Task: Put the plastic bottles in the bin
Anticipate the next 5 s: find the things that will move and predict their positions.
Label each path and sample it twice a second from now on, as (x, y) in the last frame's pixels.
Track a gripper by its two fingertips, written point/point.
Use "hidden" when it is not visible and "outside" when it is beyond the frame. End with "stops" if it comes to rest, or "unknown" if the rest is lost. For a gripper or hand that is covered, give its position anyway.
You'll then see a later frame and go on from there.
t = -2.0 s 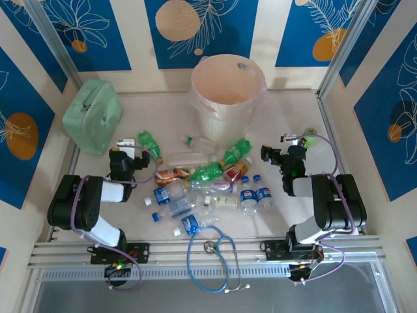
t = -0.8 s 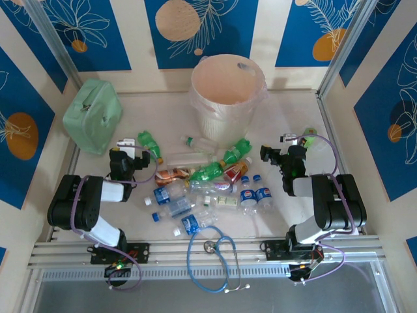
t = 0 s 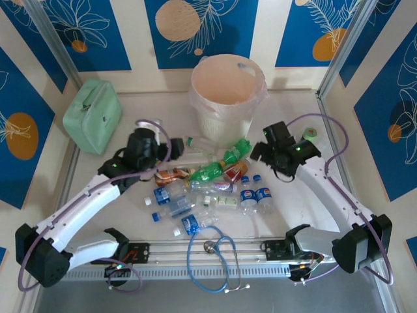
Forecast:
Pepsi bottle with blue cap: (263, 194) (263, 194) (264, 194) (267, 194) (266, 173) (259, 121) (243, 78) hidden hidden hidden hidden
robot's left gripper: (157, 141)/(178, 140) (171, 161)/(192, 162) (172, 162)/(191, 161) (172, 162)/(191, 161) (171, 163)/(190, 161) (170, 162)/(190, 161) (166, 162)/(186, 160) (159, 163)/(180, 162) (136, 162)/(157, 156) (119, 162)/(140, 152) (118, 173)/(136, 161)
robot's right gripper: (260, 155)/(283, 165) (257, 189)/(276, 195) (258, 189)/(276, 196) (260, 193)/(275, 199) (263, 184)/(275, 190) (252, 97)/(264, 103) (235, 63)/(246, 69) (231, 65)/(246, 74) (225, 107)/(243, 111) (228, 173)/(246, 175) (225, 173)/(243, 176)

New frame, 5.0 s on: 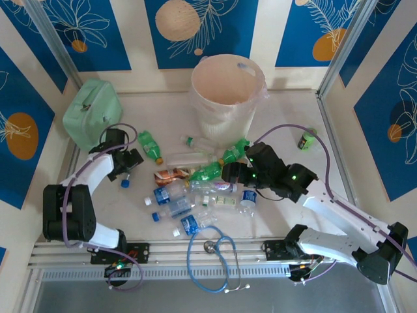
clear bottle with blue cap: (126, 168) (128, 167) (137, 147) (151, 115) (166, 82) (216, 76) hidden hidden hidden hidden hidden
robot's left gripper: (118, 173)/(136, 161) (121, 171)/(137, 161) (124, 170)/(136, 163) (126, 165)/(136, 159) (159, 86)/(173, 81) (209, 78)/(222, 73) (211, 75)/(230, 66) (163, 110)/(188, 111) (169, 151)/(187, 159) (171, 153)/(189, 165) (174, 148)/(191, 162)
robot's right gripper: (225, 173)/(243, 176) (228, 174)/(245, 177) (227, 174)/(244, 177) (228, 173)/(245, 177) (230, 173)/(247, 177) (234, 175)/(250, 179) (236, 174)/(252, 179) stops

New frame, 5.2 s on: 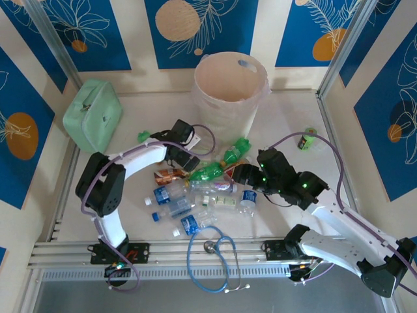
square clear bottle with white cap: (192, 158) (193, 156) (194, 155) (193, 150) (188, 139) (192, 95) (212, 57) (230, 63) hidden hidden hidden
clear bottle with green neck label: (201, 142) (201, 142) (201, 140) (195, 129) stops
robot's left gripper: (175, 148)/(192, 162) (182, 148)/(196, 164) (182, 150)/(193, 164) (181, 151)/(188, 159) (176, 143)/(183, 150) (178, 107)/(188, 110) (201, 69)/(210, 69) (214, 63)/(227, 60) (193, 67)/(211, 62) (169, 115)/(188, 109) (180, 130)/(198, 124)
robot's right gripper: (237, 174)/(253, 179) (238, 175)/(255, 181) (238, 174)/(255, 180) (239, 174)/(256, 180) (241, 174)/(257, 180) (243, 172)/(259, 179) (243, 173)/(259, 180) (244, 174)/(260, 180) stops

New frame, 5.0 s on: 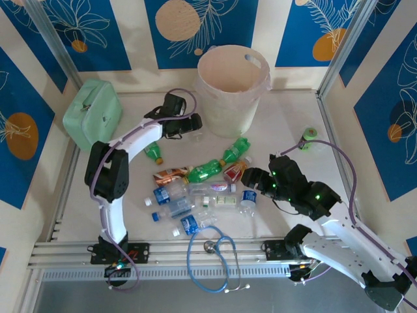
clear bottle with green neck label: (194, 126) (194, 126) (193, 126) (190, 125) (187, 125) (180, 116) (179, 85) (198, 57) (216, 52) hidden hidden
robot's left gripper: (180, 130)/(198, 124) (185, 131)/(203, 127) (185, 137)/(202, 133) (186, 134)/(199, 132) (185, 134)/(197, 132) (178, 129)/(189, 128) (170, 99)/(183, 97) (195, 71)/(207, 70) (213, 70)/(227, 66) (200, 74)/(218, 69) (189, 81)/(204, 78)

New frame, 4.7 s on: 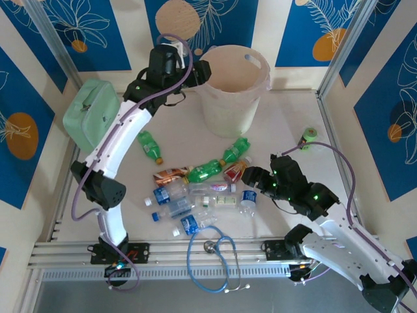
Pepsi bottle with blue cap: (248, 198) (248, 198) (248, 198) (249, 198) (250, 198) (250, 197) (248, 211) (246, 214) (244, 217) (249, 205) (249, 125)
robot's left gripper: (190, 73)/(208, 69) (183, 97)/(200, 94) (153, 146)/(170, 145) (148, 157)/(164, 155) (149, 157)/(165, 154) (150, 159)/(165, 156) (150, 159)/(165, 156) (150, 160)/(164, 157) stops
robot's right gripper: (245, 175)/(260, 182) (250, 176)/(266, 184) (247, 187)/(263, 194) (244, 196)/(261, 203) (245, 195)/(259, 201) (245, 188)/(259, 194) (246, 196)/(263, 201) (240, 203)/(257, 207) (240, 210)/(256, 213) (246, 198)/(257, 202) (247, 115)/(258, 119)

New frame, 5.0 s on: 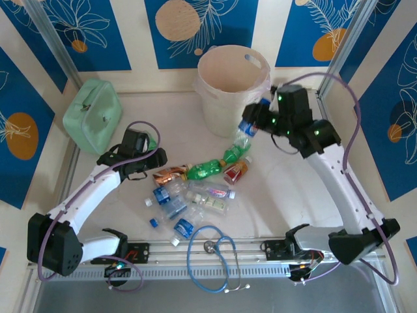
Pepsi bottle with blue cap: (249, 125) (241, 103) (234, 80) (224, 82) (210, 92) (203, 99) (208, 98) hidden hidden hidden hidden
white bin with plastic liner: (233, 89) (233, 89) (233, 89) (228, 95) (219, 104) (212, 111) stops
robot's left gripper: (147, 161)/(162, 157) (143, 161)/(158, 156) (142, 161)/(157, 156) (141, 161)/(156, 156) (142, 161)/(156, 156) (140, 163)/(158, 156) (139, 153)/(158, 143) (138, 151)/(156, 142) (141, 148)/(157, 140) (145, 144)/(156, 139) (143, 142)/(152, 138)
robot's right gripper: (248, 113)/(259, 117) (245, 51)/(255, 57) (233, 58)/(243, 63) (218, 72)/(228, 75) (203, 85)/(212, 88) (193, 91)/(203, 94) (201, 83)/(217, 87) (208, 89)/(229, 90) (256, 152)/(275, 154) (256, 174)/(274, 180) (254, 176)/(271, 183)

